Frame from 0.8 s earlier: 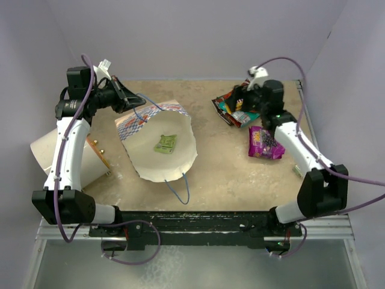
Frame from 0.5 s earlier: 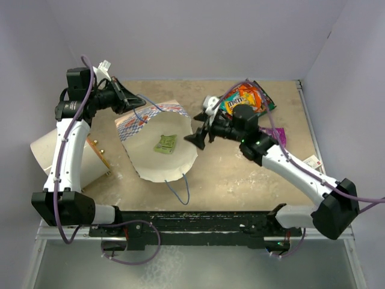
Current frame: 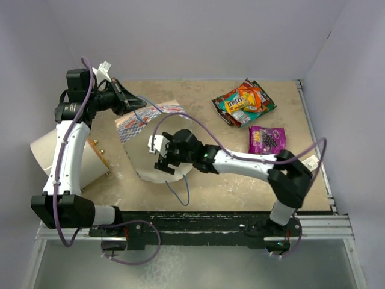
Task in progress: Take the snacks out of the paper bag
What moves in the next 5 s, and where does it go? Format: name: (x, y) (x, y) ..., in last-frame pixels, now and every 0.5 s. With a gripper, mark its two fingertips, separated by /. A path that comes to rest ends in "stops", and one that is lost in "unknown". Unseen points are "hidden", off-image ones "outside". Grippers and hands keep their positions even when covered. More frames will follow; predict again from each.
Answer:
blue checkered paper bag: (156, 142) (155, 137) (153, 137) (153, 138) (153, 138) (154, 138) (154, 138) (155, 138) (155, 138) (155, 138) (164, 138)
small green snack packet: hidden hidden hidden hidden (165, 155) (168, 156) hidden hidden hidden hidden (263, 120)
robot's left gripper: (146, 103)/(146, 103) (152, 107)/(152, 107) (155, 110)/(155, 110) (154, 113)/(154, 113) (153, 111)/(153, 111) (153, 103)/(153, 103) (153, 101)/(153, 101) (155, 104)/(155, 104) (158, 103)/(158, 103) (159, 100)/(159, 100) (169, 98)/(169, 98)
robot's right gripper: (159, 166)/(164, 146) (152, 151)/(166, 137) (154, 146)/(167, 137) (162, 143)/(162, 143) (167, 154)/(167, 154) (191, 159)/(191, 159) (244, 127)/(244, 127) (280, 135)/(280, 135) (272, 139)/(272, 139) (258, 133)/(275, 127) (254, 112)/(277, 105)

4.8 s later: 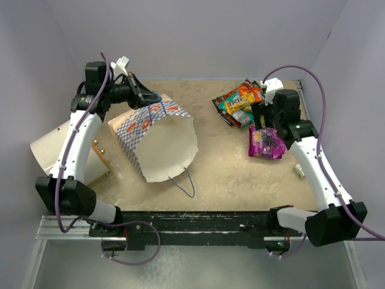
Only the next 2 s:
blue checkered paper bag: (155, 138) (184, 138) (195, 140) (186, 143) (186, 143)
robot's left gripper: (162, 98)/(162, 98) (183, 82)/(183, 82) (154, 94)/(154, 94) (140, 106)/(153, 94) (85, 86)/(109, 78)
robot's right gripper: (257, 118)/(279, 112) (253, 94)/(277, 92) (252, 93)/(276, 92) (255, 87)/(280, 87) (254, 80)/(279, 80)

